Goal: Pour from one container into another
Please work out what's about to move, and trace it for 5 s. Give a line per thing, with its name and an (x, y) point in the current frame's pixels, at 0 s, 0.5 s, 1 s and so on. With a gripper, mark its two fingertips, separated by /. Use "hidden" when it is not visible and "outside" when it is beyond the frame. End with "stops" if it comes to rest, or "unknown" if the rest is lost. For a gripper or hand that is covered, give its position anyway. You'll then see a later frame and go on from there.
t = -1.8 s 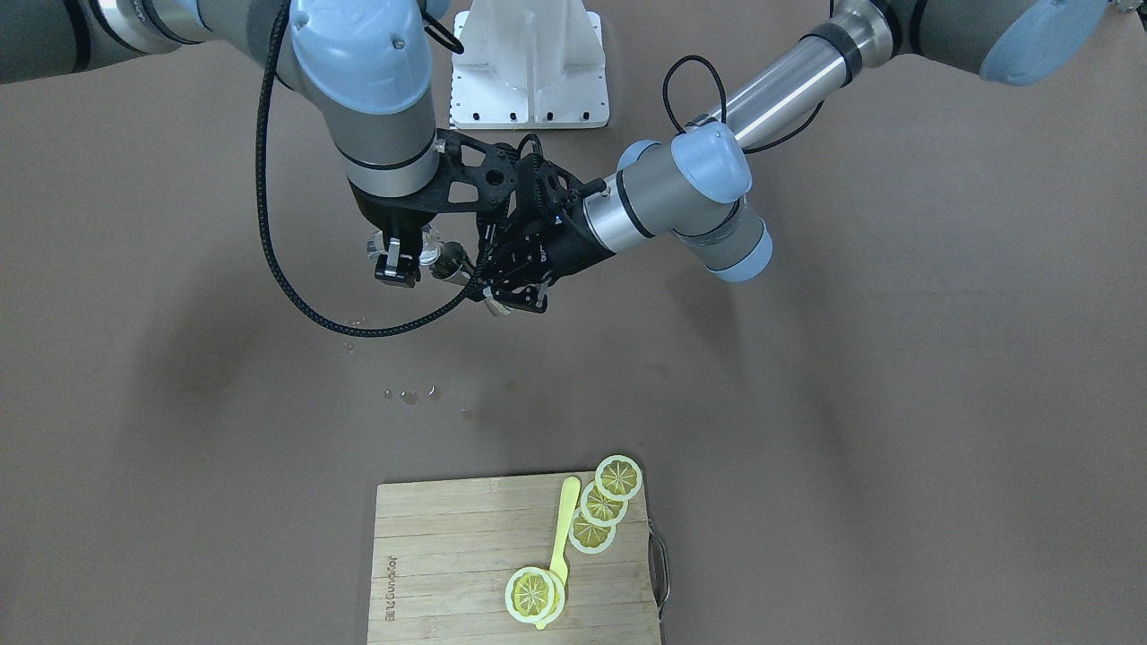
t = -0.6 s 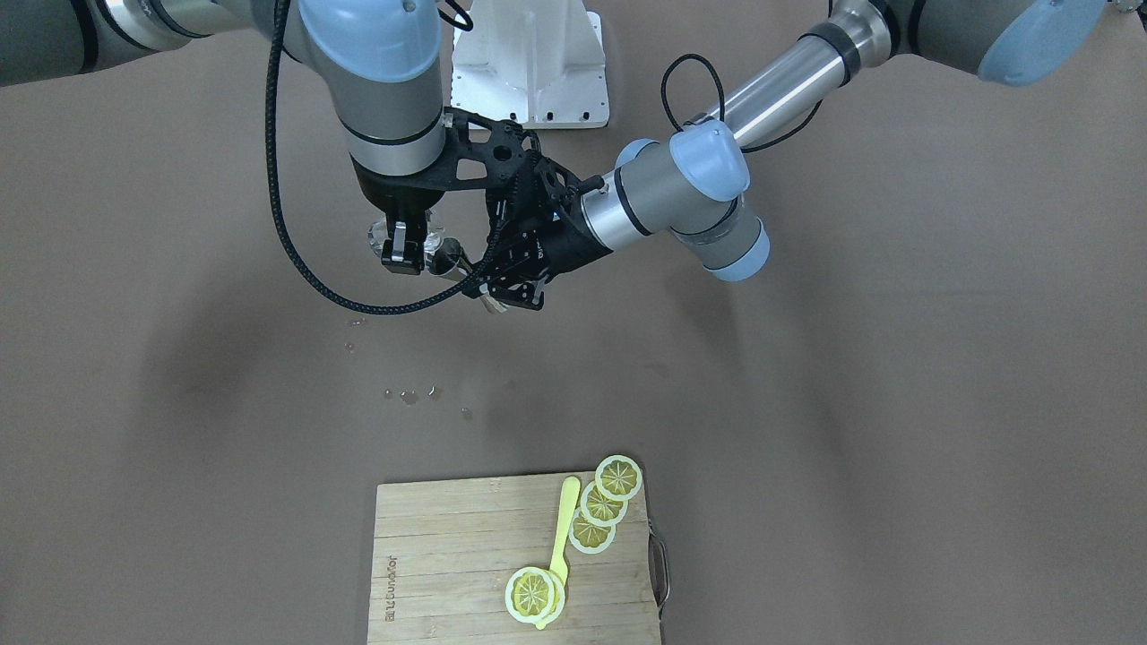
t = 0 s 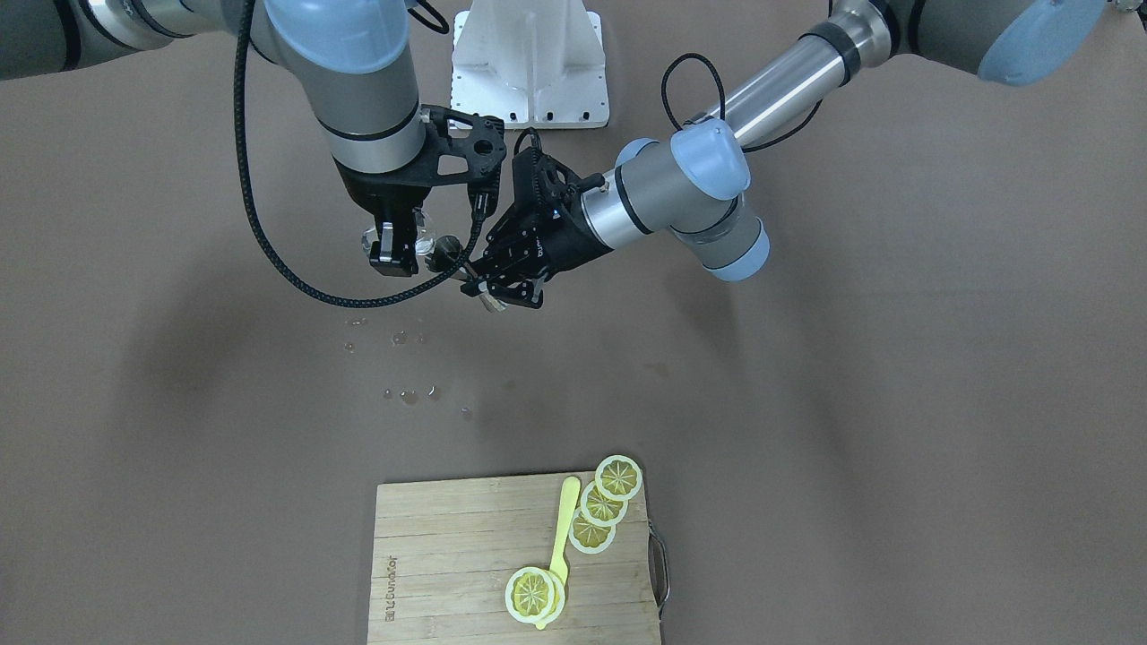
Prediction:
small clear glass cup: (398, 242) (375, 235) (292, 234) (200, 233) (146, 246) (94, 259) (51, 273) (58, 289) (64, 305) (84, 315) (115, 313)
steel jigger: (470, 274) (470, 271) (500, 278) (534, 286) (555, 290) (576, 294) (598, 300) (627, 314) (656, 328) (700, 337) (756, 333)
robot's left gripper: (465, 291)/(464, 277) (467, 288)/(467, 274) (499, 295)/(498, 282) (534, 307)/(531, 294) (569, 335)/(562, 321) (590, 340)/(581, 326) (587, 315)/(578, 302) (590, 317)/(580, 303) (629, 349)/(617, 337) (704, 365)/(688, 357) (766, 359)/(749, 354)
robot's right gripper: (422, 236)/(417, 275) (403, 237)/(397, 276) (330, 243)/(320, 281) (227, 239)/(213, 277) (155, 233)/(137, 268) (106, 259)/(82, 291) (68, 278)/(40, 307) (47, 297)/(17, 325) (64, 312)/(33, 340) (120, 311)/(94, 340) (149, 310)/(125, 338)

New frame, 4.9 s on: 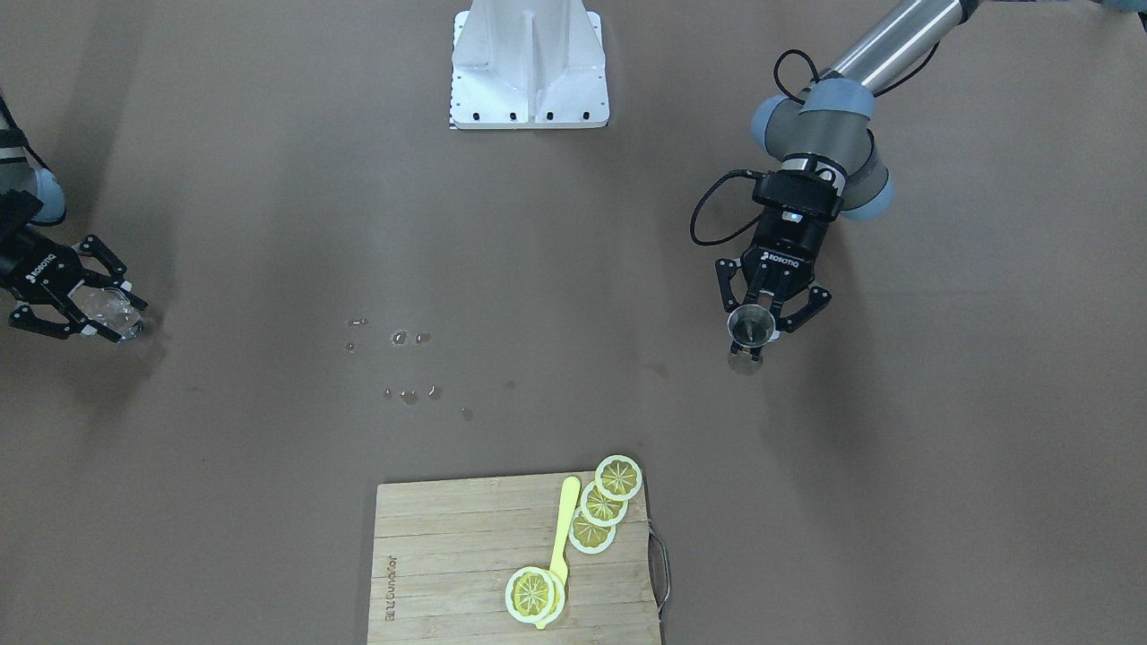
small clear glass cup: (113, 314) (122, 313) (132, 312) (141, 312) (146, 311) (150, 310) (154, 311) stops
steel jigger: (749, 337) (775, 323) (802, 309) (828, 295) (860, 279) (891, 263) (905, 256) (898, 259) stops
robot's left gripper: (750, 361)/(734, 355) (792, 359)/(776, 355) (798, 356)/(782, 353) (827, 322)/(811, 320) (874, 286)/(858, 286) (913, 269)/(897, 271) (909, 277)/(895, 278) (902, 279)/(889, 280) (904, 274)/(873, 277) (911, 266)/(855, 270) (916, 256)/(856, 260)
robot's right gripper: (144, 310)/(120, 338) (155, 309)/(132, 337) (162, 309)/(139, 337) (172, 308)/(150, 336) (176, 307)/(154, 335) (180, 306)/(158, 335) (183, 305)/(162, 333) (186, 293)/(153, 337) (183, 284)/(143, 336) (160, 266)/(122, 319) (72, 227)/(28, 281)

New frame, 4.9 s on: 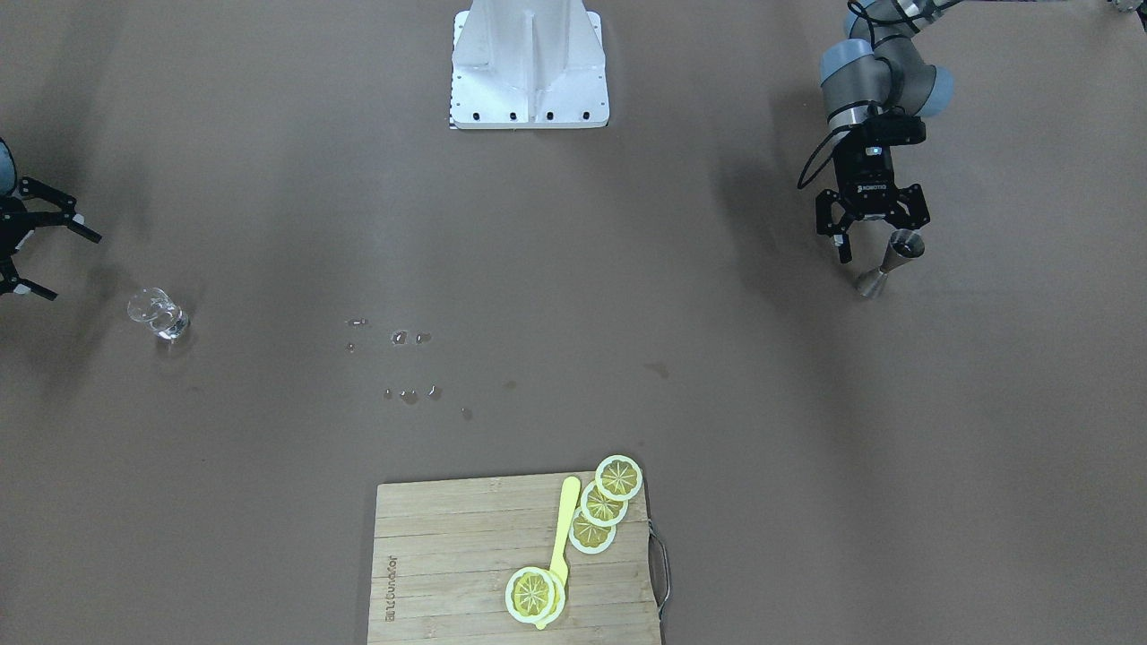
robot's left gripper: (911, 260)/(850, 264) (944, 242)/(882, 246) (944, 222)/(878, 224) (911, 215)/(839, 209) (843, 244)/(765, 231) (752, 322)/(676, 301) (741, 364)/(669, 339) (896, 389)/(813, 360) (1101, 361)/(1008, 324) outside/(1095, 239) outside/(1126, 212)
robot's right gripper: (102, 242)/(60, 295) (4, 201)/outside outside outside outside outside outside outside outside outside outside

